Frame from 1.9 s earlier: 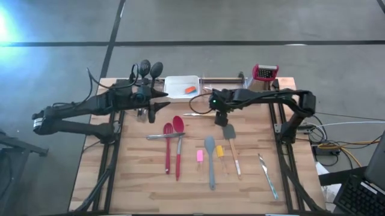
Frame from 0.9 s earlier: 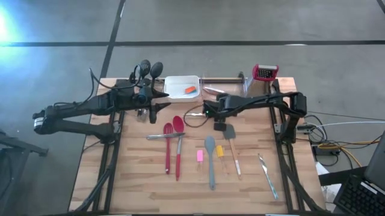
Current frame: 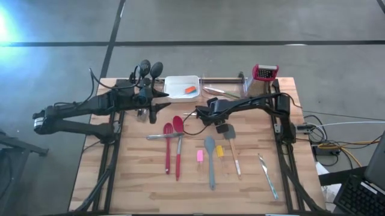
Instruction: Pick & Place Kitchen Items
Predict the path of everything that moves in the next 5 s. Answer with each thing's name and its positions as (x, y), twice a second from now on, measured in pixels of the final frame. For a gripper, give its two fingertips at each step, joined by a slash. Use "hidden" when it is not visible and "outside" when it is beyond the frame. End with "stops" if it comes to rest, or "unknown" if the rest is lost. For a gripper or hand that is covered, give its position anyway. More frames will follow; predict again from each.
yellow-handled knife: (202, 115) (202, 117) (202, 120) (209, 107) (219, 91) (220, 86) (220, 82) (222, 85) (223, 91) stops
robot's right gripper: (217, 119)/(216, 114) (215, 121)/(214, 117) (215, 121)/(214, 119) (216, 119)/(216, 117) (221, 102)/(221, 100) (231, 87)/(231, 86) (233, 88)/(233, 86) (234, 91)/(235, 90) (234, 97)/(235, 95) (234, 98)/(235, 93) (233, 89)/(235, 83)

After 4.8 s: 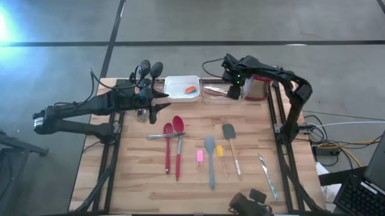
robot's left gripper: (169, 95)/(170, 103) (169, 95)/(170, 103) (169, 95)/(170, 103) (168, 96)/(170, 103) (168, 96)/(170, 104) (169, 96)/(171, 104) (168, 99)/(170, 107) (167, 101)/(168, 109) (165, 104)/(167, 111) stops
robot's right gripper: (233, 92)/(235, 87) (232, 92)/(235, 87) (229, 120)/(230, 115) (232, 130)/(235, 126) (232, 138)/(236, 136) (230, 143)/(236, 140) (227, 142)/(233, 138) (220, 140)/(226, 137) (208, 148)/(213, 145) (207, 165)/(213, 163) (209, 173)/(215, 170)

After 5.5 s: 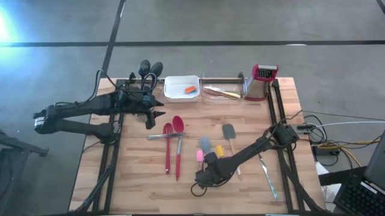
gray-blue silicone spoon: (209, 160) (208, 159) (203, 157) (205, 156) (208, 155) (205, 156) (206, 156) (208, 154) (206, 150) (204, 134) (203, 117)
robot's left gripper: (164, 105)/(165, 112) (164, 105)/(165, 112) (164, 105)/(165, 112) (162, 107)/(164, 114) (163, 106)/(165, 113) (163, 106)/(165, 113) (163, 106)/(165, 113) (163, 106)/(165, 113) (163, 106)/(165, 113) (164, 105)/(165, 112) (173, 105)/(174, 111)
robot's right gripper: (213, 171)/(215, 170) (213, 167)/(214, 166) (217, 153)/(217, 153) (218, 154)/(218, 154) (212, 158)/(214, 155) (208, 157)/(212, 151) (208, 160)/(213, 155) (209, 158)/(212, 155) (208, 155)/(209, 154) (205, 141)/(206, 140) (209, 119)/(210, 118)

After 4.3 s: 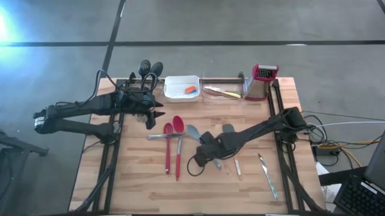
gray-blue silicone spoon: (203, 145) (206, 118) (198, 117) (191, 115) (185, 115) (184, 115) (179, 112) (164, 100) (143, 80) (143, 84) (144, 87)
robot's left gripper: (163, 106)/(165, 113) (172, 104)/(173, 111) (173, 109)/(173, 116) (187, 117)/(186, 126) (199, 121)/(196, 129) (199, 123)/(198, 127) (194, 123)/(193, 126) (163, 95)/(165, 98) (144, 86)/(146, 87) (143, 95)/(146, 96) (144, 99)/(146, 100)
robot's right gripper: (205, 149)/(206, 148) (209, 126)/(210, 125) (201, 119)/(202, 118) (188, 119)/(189, 117) (188, 119)/(189, 118) (188, 119)/(189, 118) (194, 122)/(197, 117) (207, 126)/(211, 119) stops

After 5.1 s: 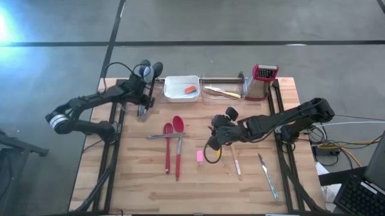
robot's left gripper: (144, 99)/(146, 100) (143, 100)/(147, 102) (141, 94)/(149, 97) (149, 88)/(155, 92) (160, 124)/(161, 134) (164, 136)/(163, 147) (164, 137)/(163, 147) (161, 133)/(160, 142) (161, 132)/(161, 141) (161, 133)/(161, 140) (162, 136)/(162, 137)

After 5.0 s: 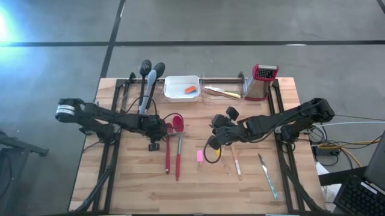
steel table knife: (165, 136) (172, 128) (183, 124) (192, 126) (200, 127) (201, 127) (205, 122) (220, 99) (227, 80) (224, 80) (220, 82)
robot's left gripper: (162, 136)/(162, 137) (166, 131)/(166, 133) (186, 124)/(185, 126) (198, 129)/(197, 131) (205, 130)/(204, 132) (206, 131)/(206, 133) (206, 127)/(203, 135) (181, 99)/(184, 110) (176, 96)/(178, 107) stops
robot's right gripper: (210, 124)/(212, 122) (211, 127)/(213, 124) (212, 127)/(214, 125) (202, 133)/(205, 128) (199, 135)/(203, 128) (200, 131)/(201, 130) (204, 130)/(205, 128) (223, 106)/(224, 105) (229, 89)/(229, 88) (228, 86)/(229, 84) (231, 88)/(231, 87)

